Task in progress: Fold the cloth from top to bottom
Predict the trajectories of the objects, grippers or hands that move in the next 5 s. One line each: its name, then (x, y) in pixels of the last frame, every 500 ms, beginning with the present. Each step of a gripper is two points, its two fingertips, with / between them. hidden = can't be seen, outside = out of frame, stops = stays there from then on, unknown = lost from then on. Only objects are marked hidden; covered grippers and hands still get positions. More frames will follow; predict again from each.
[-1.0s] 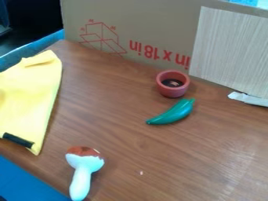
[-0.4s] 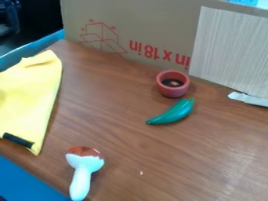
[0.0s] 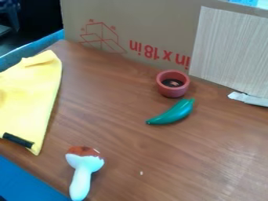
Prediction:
black robot gripper: (0, 39)/(17, 31) (0, 42)/(21, 33) (0, 45)/(25, 37) (11, 53)/(35, 44) (21, 60)/(46, 52) (23, 62)/(47, 54) (26, 62)/(44, 56) (28, 62)/(40, 59) (30, 67)/(42, 64) (27, 69)/(45, 65) (33, 68)/(42, 66)

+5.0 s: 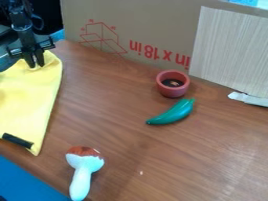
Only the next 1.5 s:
yellow cloth: (26, 100) (26, 96) (25, 95) (22, 105)
black robot gripper: (33, 68)/(42, 66) (26, 57)/(33, 56) (14, 56)/(22, 55) (4, 75)/(12, 75)

